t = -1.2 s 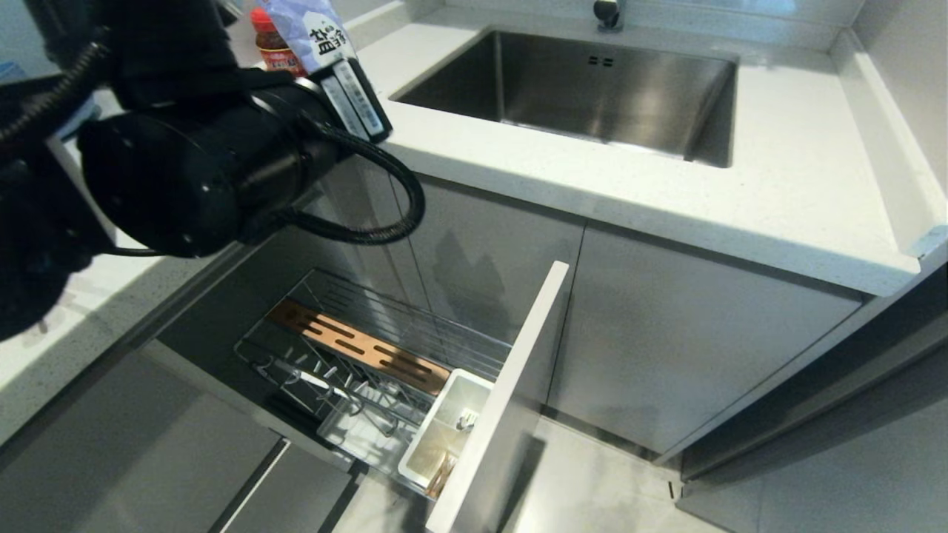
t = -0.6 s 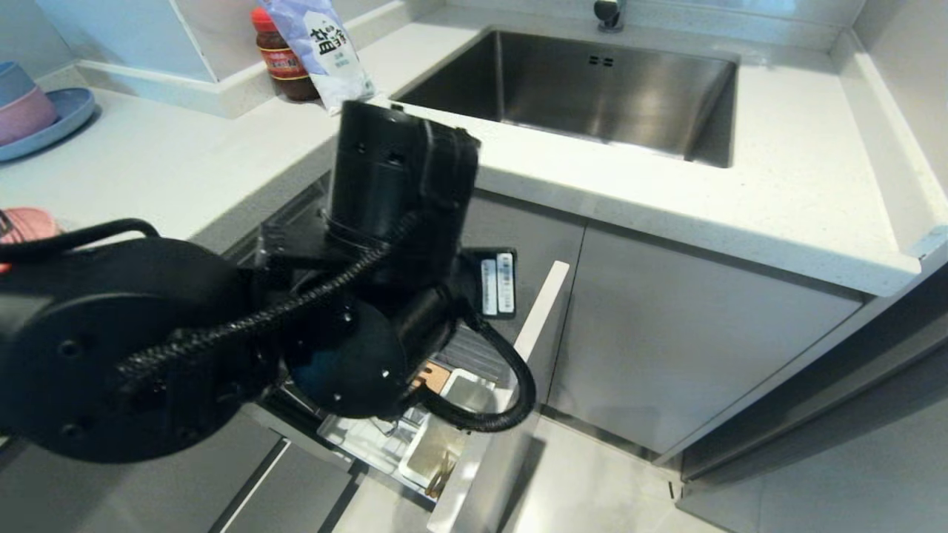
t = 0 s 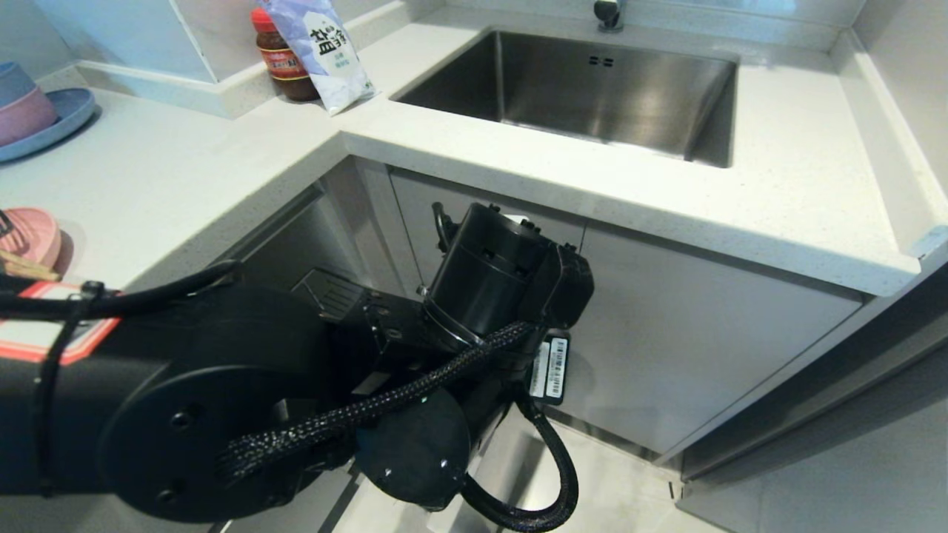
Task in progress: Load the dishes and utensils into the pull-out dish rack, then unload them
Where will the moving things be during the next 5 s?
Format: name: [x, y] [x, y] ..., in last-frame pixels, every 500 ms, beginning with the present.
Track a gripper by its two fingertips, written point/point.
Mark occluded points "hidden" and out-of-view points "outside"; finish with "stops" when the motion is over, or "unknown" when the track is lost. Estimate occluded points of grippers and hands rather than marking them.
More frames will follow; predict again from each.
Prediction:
pull-out dish rack drawer with gray front: [421, 400] [421, 400] [421, 400] [419, 398] [404, 389] [372, 371] [343, 355] [316, 342] [296, 332] stops
robot's left gripper: [522, 332]/[524, 333] [549, 358]/[551, 359] [551, 404]/[552, 404] [531, 406]/[533, 407] [512, 401]/[514, 402] [468, 375]/[469, 375] [420, 349]/[421, 349] [322, 315]/[324, 316] [258, 296]/[259, 297] [279, 286]/[281, 287] [237, 185]/[239, 186]

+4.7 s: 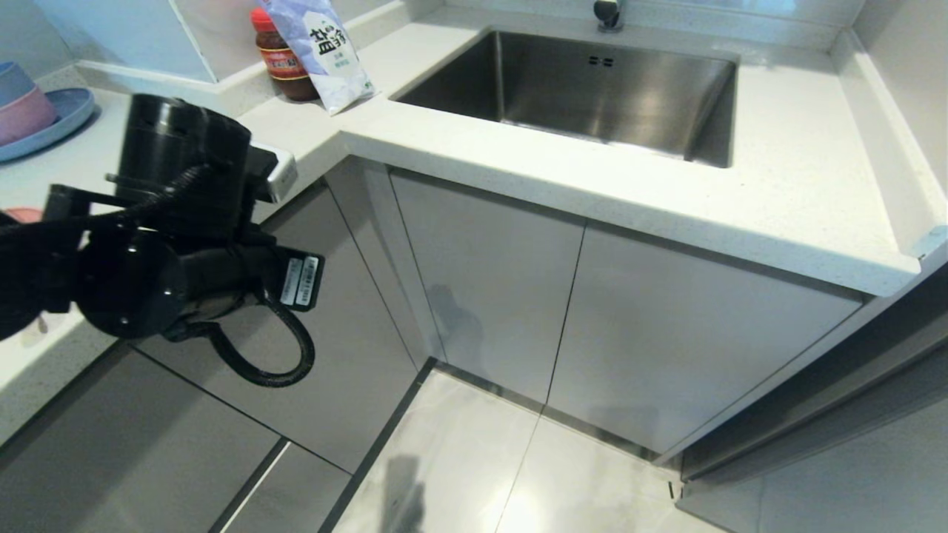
pull-out dish rack drawer with gray front: [296, 332] [296, 332] [296, 332] [296, 332] [296, 332] [299, 334] [313, 350] [328, 369] [341, 391] [348, 409] [348, 412]
robot's left gripper: [288, 263]/[290, 264] [136, 140]/[137, 140] outside outside outside stops

